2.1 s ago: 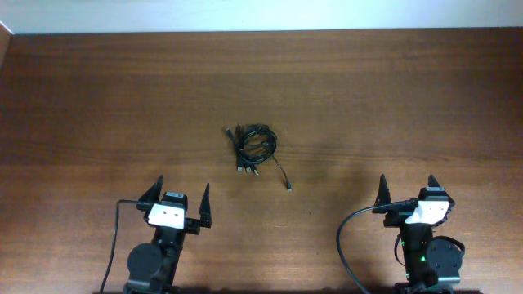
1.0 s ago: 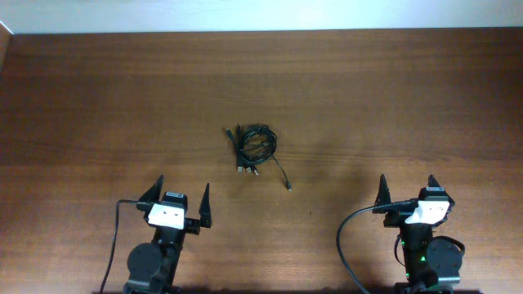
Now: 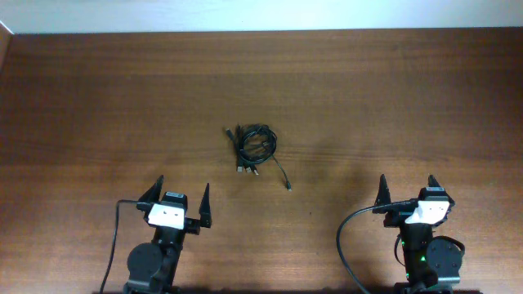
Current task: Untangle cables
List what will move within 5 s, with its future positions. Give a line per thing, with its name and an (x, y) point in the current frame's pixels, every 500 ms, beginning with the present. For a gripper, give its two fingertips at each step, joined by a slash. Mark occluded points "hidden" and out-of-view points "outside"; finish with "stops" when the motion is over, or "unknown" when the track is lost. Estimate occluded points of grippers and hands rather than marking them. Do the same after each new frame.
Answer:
robot's left gripper: (163, 177)/(206, 184) (163, 177)/(206, 184) (163, 177)/(206, 184) (163, 177)/(206, 184) (163, 177)/(206, 184) (163, 177)/(206, 184) (163, 177)/(206, 184) (163, 177)/(206, 184) (163, 177)/(206, 184) (163, 177)/(206, 184) (148, 166)/(196, 173)

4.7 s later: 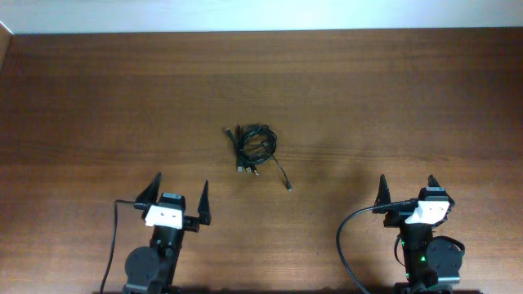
tangled black cable bundle: (256, 149) (256, 149) (256, 149) (256, 149) (256, 149) (253, 153) (251, 158) (255, 161) (265, 169) (270, 168) (279, 166)
robot's left gripper: (162, 175)/(205, 182) (116, 171)/(175, 179) (108, 122)/(174, 141) (218, 137)/(218, 137) (239, 145)/(251, 142) (244, 156)/(247, 155) (223, 161)/(237, 158) (241, 159)/(246, 158) (277, 147)/(277, 147) (245, 163)/(259, 165) (267, 159)/(267, 159)
robot's right gripper: (384, 176)/(428, 177) (389, 172)/(438, 164) (402, 145)/(455, 135) (359, 147)/(372, 149) (352, 155)/(368, 160) (354, 156)/(372, 161) (353, 157)/(372, 162) (353, 157)/(373, 162) (350, 172)/(370, 178) (342, 184)/(360, 192) (299, 171)/(318, 176)

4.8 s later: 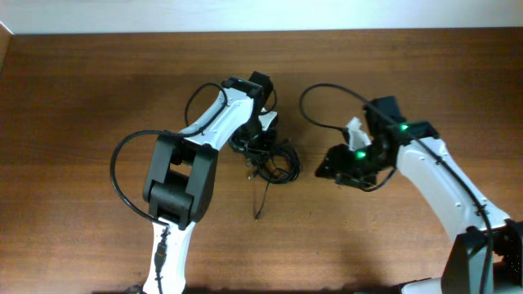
tangled black cable bundle: (276, 166) (283, 166) (290, 165) (297, 165) (298, 172) (296, 173) (296, 173) (295, 172) (293, 168) (305, 158) (310, 156)
robot's left gripper: (263, 161)/(263, 161) (268, 159)/(268, 159) (280, 154)/(295, 156) (285, 154)/(285, 154) (279, 164)/(281, 164) (267, 151)/(289, 154) (312, 156)/(328, 159) (306, 158)/(319, 159) (313, 161)/(313, 161) (327, 130)/(327, 130) (331, 134)/(331, 134)
robot's right gripper: (318, 174)/(335, 181) (307, 170)/(325, 174) (324, 168)/(341, 176) (315, 172)/(331, 180) (313, 167)/(322, 172) (334, 165)/(345, 171) (365, 171)/(381, 179) (365, 174)/(381, 182) (358, 173)/(374, 182) (332, 149)/(337, 158) (332, 141)/(334, 147)

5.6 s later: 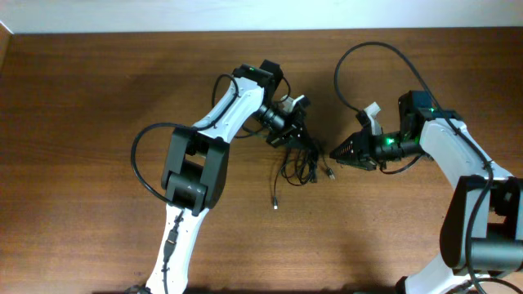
tangled black cable bundle: (301, 165) (306, 167) (311, 172) (317, 174) (318, 176) (317, 177) (317, 177) (317, 177) (322, 173) (321, 167) (320, 166)
robot's left gripper: (317, 148)/(317, 148) (321, 154)/(321, 154) (329, 162)/(329, 162) (312, 145)/(331, 141) (311, 143)/(324, 143) (321, 150)/(336, 155) (322, 159)/(322, 159) (318, 156)/(318, 156) (312, 153)/(312, 153) (292, 151)/(292, 151) (291, 151)/(292, 152)
robot's right gripper: (331, 155)/(336, 159) (332, 157)/(338, 159) (328, 169)/(336, 169) (339, 171)/(350, 171) (330, 181)/(341, 182) (330, 186)/(342, 186) (329, 186)/(343, 186) (339, 184)/(345, 184) (344, 166)/(344, 166) (378, 161)/(391, 165) (353, 161)/(371, 184)

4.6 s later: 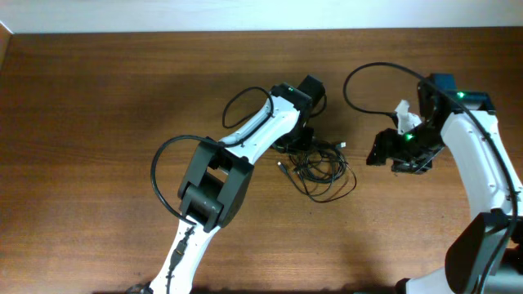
robot's left gripper: (291, 151)/(292, 151) (290, 151)/(292, 152) (290, 152)/(291, 152) (289, 154)/(289, 154) (304, 143)/(304, 143) (250, 118)/(263, 118) (231, 118)/(269, 117) stops
robot's right gripper: (367, 162)/(390, 168) (350, 159)/(365, 183) (338, 149)/(338, 149) (366, 143)/(379, 148) (358, 168)/(371, 173) (324, 142)/(346, 147) (343, 151)/(356, 154) (334, 120)/(352, 122) (305, 142)/(315, 138) (304, 143)/(315, 137) (310, 150)/(316, 146)

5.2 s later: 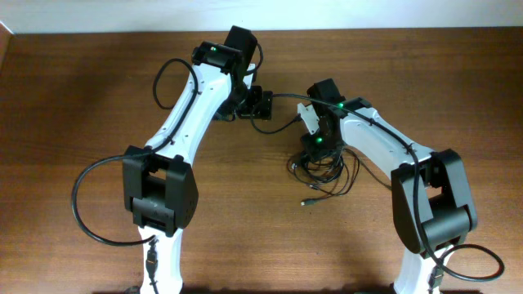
tangled black cable bundle: (323, 169) (317, 153) (324, 145) (350, 148) (362, 170) (362, 170) (362, 170) (360, 171) (342, 167) (325, 163) (340, 170)
robot's left gripper: (229, 118)/(267, 117) (229, 118)/(267, 117) (229, 118)/(267, 117) (229, 118)/(267, 117) (230, 118)/(267, 118) (218, 113)/(256, 114) (215, 127)/(250, 130) (216, 128)/(251, 131) (216, 128)/(251, 131) (216, 128)/(251, 131) (283, 145)/(307, 149)
robot's right gripper: (312, 152)/(315, 150) (323, 122)/(323, 121) (345, 86)/(345, 86) (373, 121)/(373, 121) (406, 177)/(412, 182) (382, 196)/(395, 203) (355, 188)/(373, 189) (351, 195)/(360, 195) (342, 147)/(342, 147) (331, 141)/(332, 141) (366, 162)/(366, 162)

